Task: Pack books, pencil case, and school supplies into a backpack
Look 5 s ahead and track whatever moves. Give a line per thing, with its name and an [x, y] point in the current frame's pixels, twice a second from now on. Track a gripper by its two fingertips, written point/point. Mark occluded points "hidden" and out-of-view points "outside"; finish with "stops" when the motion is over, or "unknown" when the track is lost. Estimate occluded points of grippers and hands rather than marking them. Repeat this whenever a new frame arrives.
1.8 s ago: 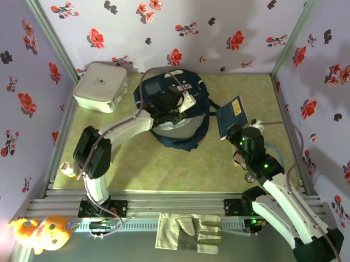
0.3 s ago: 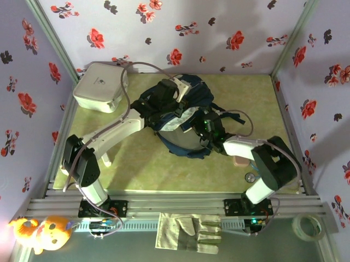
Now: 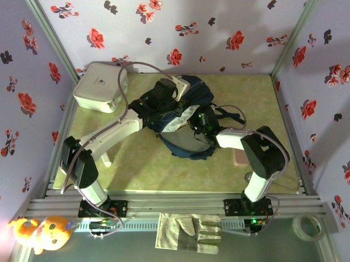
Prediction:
navy blue backpack: [180, 117] [180, 117] [180, 117] [181, 117] [181, 117] [181, 117] [181, 117] [179, 113] [180, 109] [183, 106] [185, 104]
left gripper: [184, 109]/[182, 110] [184, 109]/[182, 110] [184, 110]/[182, 112] [180, 115]/[178, 123] [161, 115]/[159, 126] [156, 119]/[154, 128] [154, 120]/[153, 126] [153, 120]/[152, 123] [156, 120]/[155, 123] [162, 122]/[161, 124] [166, 123]/[166, 125]
right gripper: [189, 121]/[190, 118] [187, 123]/[190, 118] [197, 122]/[205, 114] [207, 127]/[215, 119] [204, 132]/[211, 124] [200, 134]/[208, 126] [200, 133]/[204, 129] [201, 127]/[203, 125] [195, 127]/[197, 124] [184, 134]/[185, 129] [173, 139]/[174, 133]

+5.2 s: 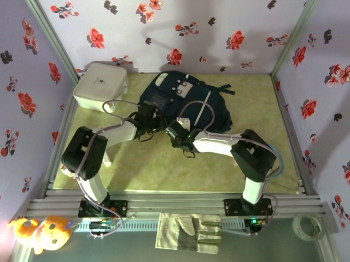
right gripper: [169, 138]/[171, 132] [165, 134]/[167, 129] [165, 132]/[166, 129] [170, 133]/[172, 131] [178, 136]/[181, 133] [179, 135]/[180, 132] [187, 137]/[189, 134] [192, 140]/[193, 136] [196, 144]/[196, 139] [200, 144]/[200, 140] [195, 144]/[195, 141]

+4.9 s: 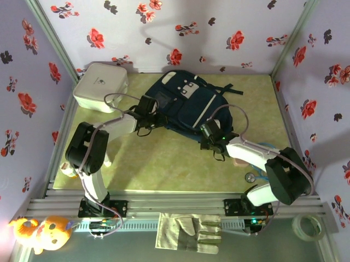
navy blue backpack: [189, 106] [176, 106] [176, 106] [176, 106] [176, 106] [174, 108] [172, 109] [167, 109] stops
left gripper: [168, 119]/[167, 121] [159, 121]/[159, 123] [159, 123]/[159, 126] [160, 125]/[160, 128] [161, 128]/[161, 130] [156, 123]/[157, 126] [152, 117]/[152, 122] [144, 121]/[144, 124] [147, 124]/[149, 130] [148, 128]/[148, 130] [150, 119]/[150, 128]
right gripper: [201, 144]/[201, 141] [171, 142]/[171, 139] [175, 142]/[175, 140] [180, 143]/[180, 140] [184, 143]/[184, 140] [181, 143]/[181, 140] [178, 143]/[178, 140] [156, 140]/[156, 138] [155, 140]/[155, 138] [174, 142]/[174, 139] [177, 140]/[177, 137]

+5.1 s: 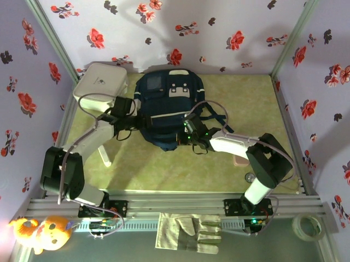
navy blue backpack: [170, 109] [170, 109] [170, 109] [170, 109] [170, 109] [168, 110] [168, 110] [169, 112] [169, 114] [169, 116] [168, 118]
left gripper: [150, 117]/[150, 128] [175, 132]/[169, 141] [171, 136]/[169, 139] [170, 135]/[167, 137] [167, 135]/[165, 137] [176, 132]/[169, 139] [174, 134]/[172, 136] [170, 134]/[168, 136] [171, 135]/[167, 138] [173, 136]/[168, 141] [175, 137]/[168, 144]
right gripper: [177, 140]/[177, 137] [177, 140]/[177, 137] [177, 140]/[177, 137] [183, 137]/[183, 134] [188, 135]/[188, 132] [182, 134]/[182, 132] [185, 135]/[185, 132] [192, 127]/[192, 124] [196, 126]/[197, 121] [201, 126]/[202, 119] [205, 127]/[207, 116]

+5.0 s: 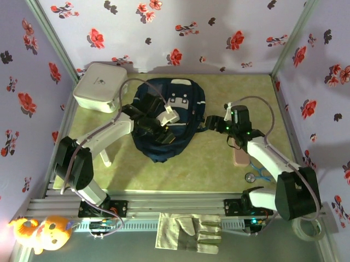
left gripper: [175, 137]/[168, 144] [186, 136]/[181, 140] [185, 133]/[182, 135] [179, 132]/[177, 134] [173, 133]/[171, 136] stops
right gripper: [205, 127]/[207, 116] [206, 129]/[209, 119] [207, 130]/[209, 120] [204, 126]/[206, 116] [194, 117]/[196, 106] [187, 112]/[188, 102] [188, 115]/[189, 107] [189, 118]/[190, 109] stops

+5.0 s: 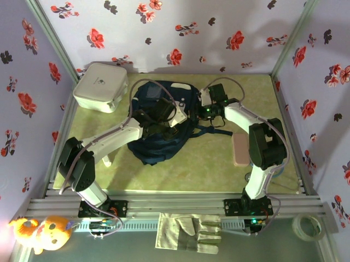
left gripper: [175, 134]/[173, 136] [175, 134]/[173, 136] [175, 134]/[173, 136] [177, 133]/[175, 135] [179, 133]/[177, 135] [180, 132]/[178, 134] [181, 131]/[179, 133] [181, 129]/[178, 133] [181, 127]/[176, 133] [180, 126]/[175, 134] [176, 129]/[172, 139]
right gripper: [189, 117]/[189, 111] [189, 119]/[188, 115] [190, 121]/[189, 118] [188, 126]/[188, 123] [186, 132]/[186, 129] [184, 137]/[184, 134] [183, 141]/[183, 138] [187, 138]/[183, 131] [192, 133]/[184, 122] [194, 128]/[183, 114] [185, 126]/[176, 114]

